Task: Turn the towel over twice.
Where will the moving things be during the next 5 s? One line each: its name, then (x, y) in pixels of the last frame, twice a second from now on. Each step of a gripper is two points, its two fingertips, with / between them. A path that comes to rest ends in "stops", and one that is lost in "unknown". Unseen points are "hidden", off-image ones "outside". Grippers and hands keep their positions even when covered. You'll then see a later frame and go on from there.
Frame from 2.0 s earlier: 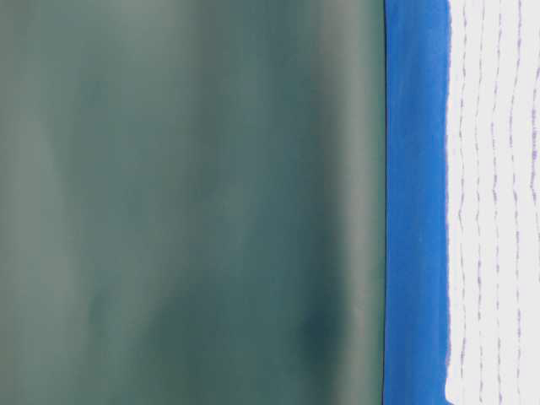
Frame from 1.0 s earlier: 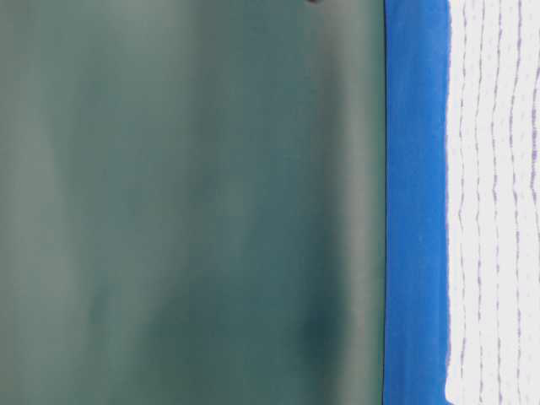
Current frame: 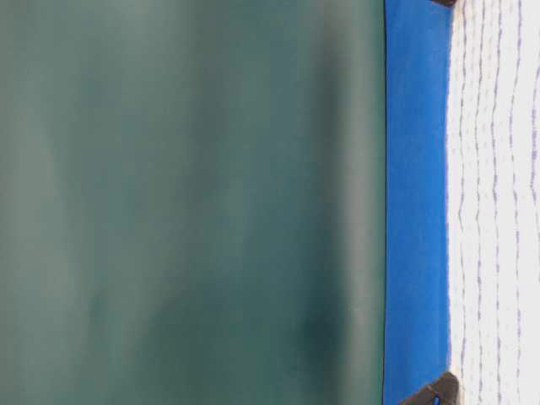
blue-striped white towel: (508, 201) (505, 201) (481, 199) (389, 189) (298, 182) (282, 181) (353, 187) (450, 197) (492, 201) stops
left gripper: (452, 376)/(456, 383) (441, 371)/(446, 377) (405, 379)/(408, 385) (274, 357)/(278, 362) (167, 349)/(171, 355) (158, 354)/(163, 359) outside outside outside outside outside
right gripper: (449, 5)/(454, 1) (444, 6)/(449, 2) (391, 12)/(395, 7) (268, 16)/(272, 10) (163, 10)/(168, 6) outside outside outside outside outside outside

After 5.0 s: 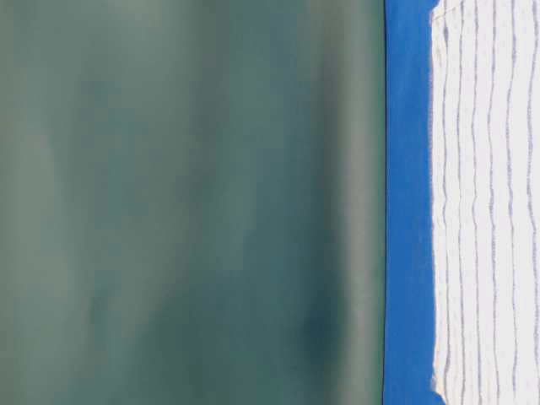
blue-striped white towel: (496, 201) (496, 201) (496, 201) (496, 201) (496, 201) (496, 201) (495, 201) (403, 206) (307, 211) (241, 215) (331, 210)
left gripper: outside outside outside outside (389, 375)/(396, 381) (439, 362)/(445, 367) (434, 362)/(440, 367) (316, 365)/(322, 369) (194, 367)/(200, 372) (92, 370)/(98, 374) outside
right gripper: outside outside outside outside (389, 13)/(395, 6) (440, 26)/(444, 17) (435, 26)/(439, 19) (323, 25)/(327, 18) (207, 24)/(212, 17) (110, 24)/(115, 16) outside

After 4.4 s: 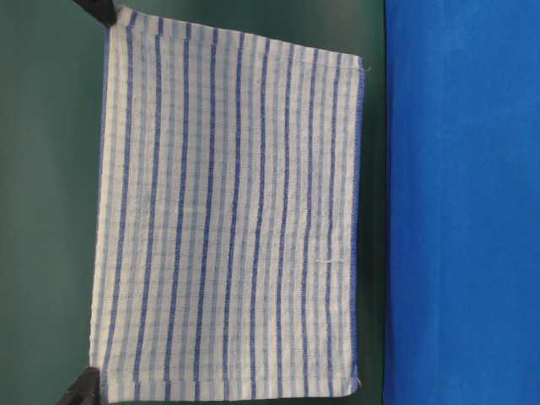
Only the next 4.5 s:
blue-striped white towel: (226, 216) (317, 211) (407, 205) (476, 203) (503, 202) stops

